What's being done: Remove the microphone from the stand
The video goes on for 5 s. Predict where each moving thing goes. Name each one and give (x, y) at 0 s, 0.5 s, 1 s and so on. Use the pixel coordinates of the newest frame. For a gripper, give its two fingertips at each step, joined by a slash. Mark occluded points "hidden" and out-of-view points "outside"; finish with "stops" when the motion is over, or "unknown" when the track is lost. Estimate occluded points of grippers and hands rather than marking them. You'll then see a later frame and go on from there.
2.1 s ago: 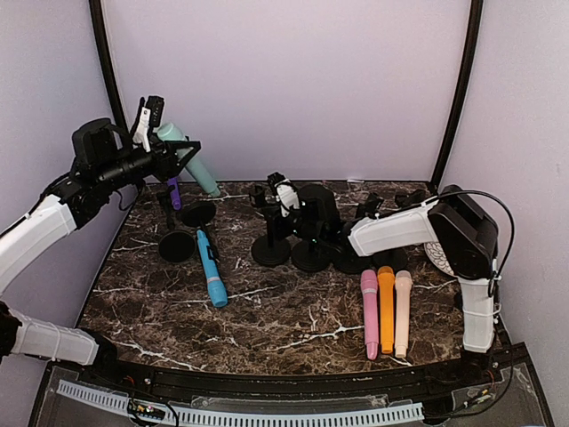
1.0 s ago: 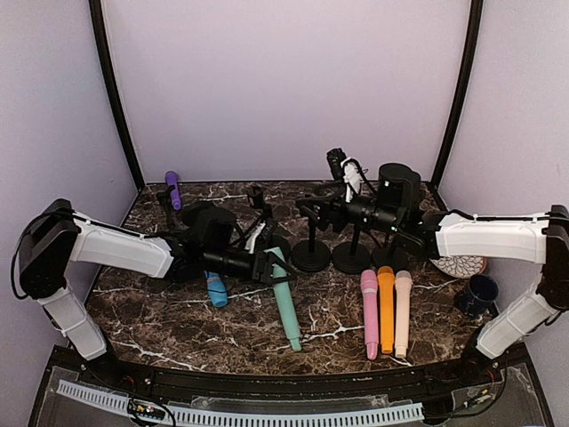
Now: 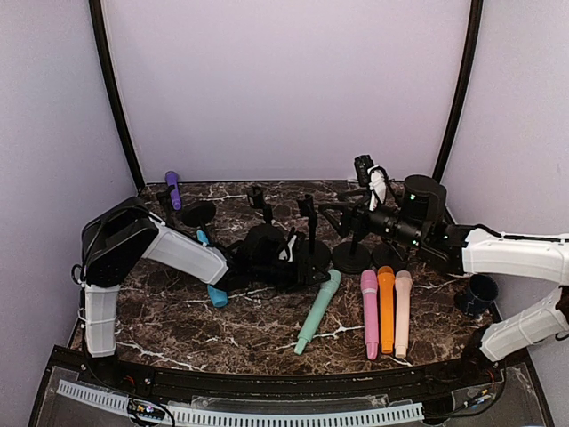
mint green microphone: (318, 310) (340, 324) (340, 324) (335, 323) stops
blue microphone: (212, 270) (212, 270) (212, 270) (212, 270) (212, 270) (212, 270) (213, 270) (231, 263) (249, 251) (257, 224) (247, 194)
black microphone stand: (202, 225) (202, 225) (202, 225) (202, 225) (202, 225) (202, 225) (203, 225) (206, 227) (208, 226) (212, 229) (218, 230)
robot's left gripper: (315, 284)/(329, 278) (311, 284)/(327, 279) (285, 241)/(306, 240) (200, 205)/(225, 206) (192, 193)/(211, 206) (190, 201)/(202, 211) (194, 207)/(202, 214) (197, 210)/(201, 213) (194, 214)/(198, 216) (194, 219)/(197, 218) (196, 229)/(198, 226)
robot's right gripper: (320, 207)/(338, 196) (321, 208)/(339, 198) (325, 205)/(347, 196) (324, 206)/(348, 196) (320, 211)/(344, 201) (319, 214)/(343, 204) (319, 216)/(342, 206) (321, 212)/(345, 202) (325, 210)/(349, 200) (332, 192)/(353, 184) (319, 221)/(327, 201)

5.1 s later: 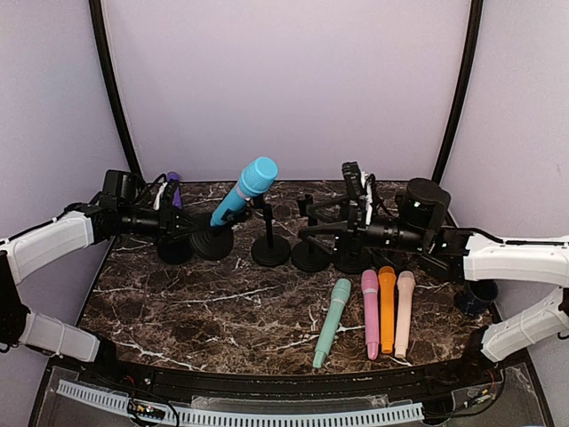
blue microphone: (244, 189) (252, 196) (256, 199) (255, 193) (256, 193) (257, 204) (252, 220) (246, 226) (244, 227) (242, 225) (239, 225)
black microphone stand: (219, 230) (235, 242) (243, 251) (245, 253) (254, 257) (268, 266) (274, 277) (270, 278) (270, 278) (267, 276) (266, 275)
robot's left gripper: (201, 230)/(203, 227) (222, 236)/(223, 233) (228, 245)/(229, 242) (229, 248)/(230, 245) (228, 256)/(231, 249) (215, 249)/(228, 243) (205, 198)/(215, 203) (237, 203)/(244, 216) (247, 200)/(252, 208) (245, 199)/(250, 208) (242, 198)/(247, 206)
robot's right gripper: (301, 233)/(308, 210) (269, 250)/(275, 229) (258, 247)/(262, 232) (256, 240)/(259, 228) (258, 235)/(262, 227) (272, 242)/(277, 236) (265, 257)/(270, 252) (261, 259)/(266, 254) (262, 257)/(267, 252) stops

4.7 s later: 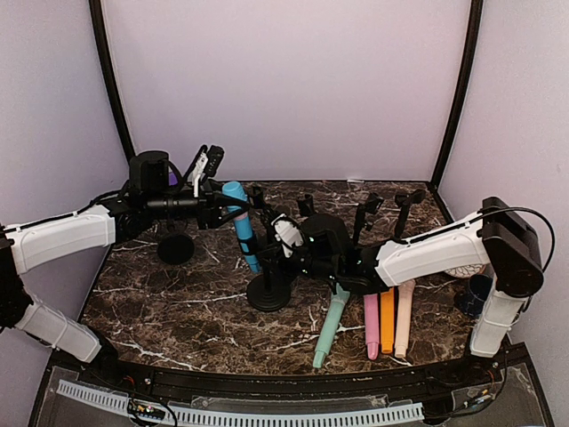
blue microphone: (241, 224) (238, 225) (234, 225) (231, 226) (229, 225) (227, 224) (228, 224) (235, 222) stops
robot's left gripper: (245, 199)/(250, 208) (235, 196)/(240, 202) (230, 198)/(235, 204) (235, 201)/(243, 214) (227, 198)/(235, 209) (221, 196)/(227, 202) (226, 197)/(231, 206) (236, 198)/(243, 210) (232, 195)/(241, 205) (225, 193)/(233, 200) (223, 193)/(231, 197)

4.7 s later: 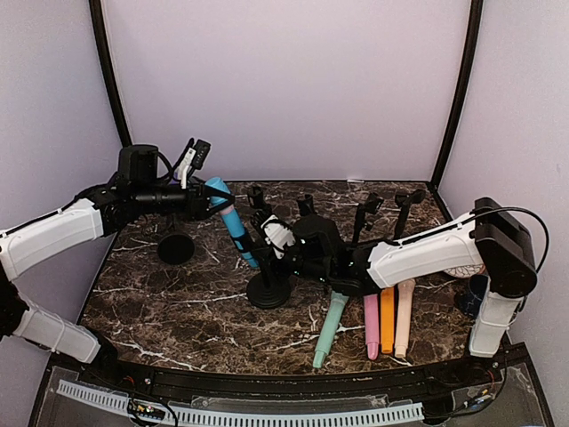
blue microphone: (231, 221) (233, 220) (236, 220) (236, 220) (229, 221) (227, 219) (226, 218) (221, 217) (216, 216) (219, 214) (221, 213)
robot's left gripper: (224, 193)/(232, 199) (223, 193)/(231, 198) (233, 194)/(240, 202) (232, 193)/(240, 202) (217, 196)/(225, 200) (216, 195)/(223, 199) (223, 192)/(232, 202) (209, 191)/(218, 197) (204, 189)/(212, 193) (210, 188)/(217, 194) (218, 188)/(226, 197)

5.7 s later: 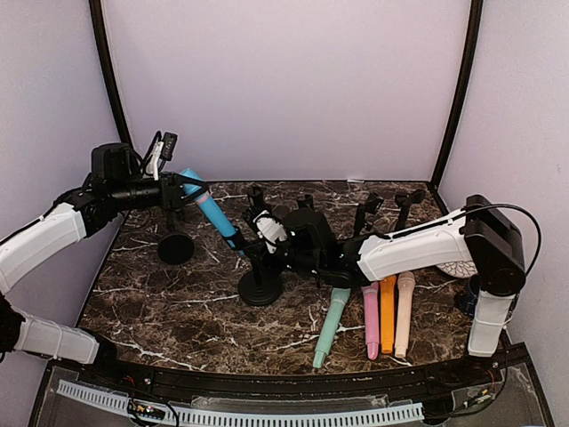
blue microphone: (211, 210) (206, 206) (210, 205) (202, 198) (186, 190) (173, 198) (170, 199) (167, 200) (167, 202) (169, 204) (170, 208)
black microphone stand: (256, 270) (256, 270) (255, 269) (255, 269) (256, 268) (258, 267) (239, 248) (226, 236) stops
robot's left gripper: (198, 184)/(205, 185) (196, 178)/(202, 181) (208, 177)/(215, 187) (194, 173)/(202, 178) (177, 162)/(187, 166) (163, 177)/(174, 182) (162, 178)/(173, 183) (156, 179)/(168, 183) (156, 181)/(169, 184) (158, 183)/(170, 186) (160, 185)/(172, 189)
robot's right gripper: (246, 252)/(251, 246) (247, 250)/(253, 246) (249, 250)/(254, 245) (249, 250)/(254, 245) (250, 250)/(256, 245) (252, 249)/(257, 244) (227, 215)/(232, 211) (220, 216)/(225, 212) (218, 215)/(223, 211) (218, 214)/(226, 208) (212, 215)/(228, 201)

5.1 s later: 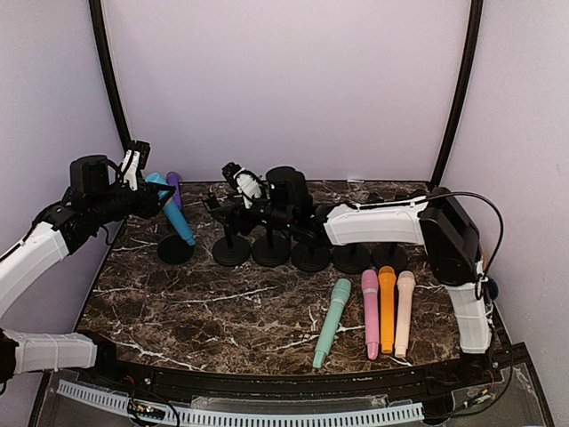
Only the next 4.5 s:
blue microphone: (171, 208) (205, 260) (236, 303) (256, 311) (271, 312) (277, 313) (289, 317) (297, 318) (301, 320) (304, 321)
robot's left gripper: (161, 186)/(173, 190) (193, 225)/(204, 227) (231, 276)/(243, 277) (257, 279)/(269, 279) (277, 282)/(289, 280) (286, 288)/(298, 286) (284, 284)/(303, 281) (264, 251)/(288, 250) (208, 231)/(235, 227) (169, 227)/(190, 219)
robot's right gripper: (212, 214)/(228, 198) (239, 206)/(256, 186) (280, 220)/(299, 204) (289, 219)/(307, 205) (289, 220)/(307, 206) (290, 220)/(307, 207) (289, 220)/(307, 208) (290, 220)/(308, 208) (293, 221)/(312, 209) (294, 218)/(315, 207)

